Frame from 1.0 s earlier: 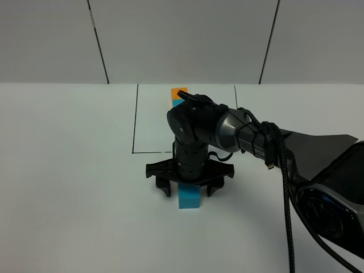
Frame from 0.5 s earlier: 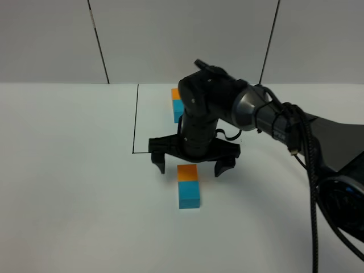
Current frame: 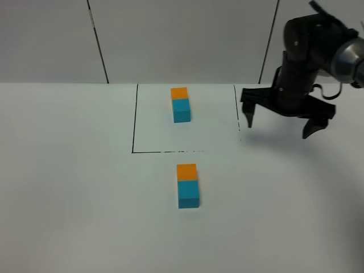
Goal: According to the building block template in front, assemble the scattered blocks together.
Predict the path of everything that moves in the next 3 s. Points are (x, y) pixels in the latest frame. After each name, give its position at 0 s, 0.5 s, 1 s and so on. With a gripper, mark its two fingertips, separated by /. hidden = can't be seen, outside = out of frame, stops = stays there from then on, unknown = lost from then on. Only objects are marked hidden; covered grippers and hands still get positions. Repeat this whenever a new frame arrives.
black robot gripper: (250, 127)/(304, 138) (336, 130)/(363, 143) outside outside outside outside outside

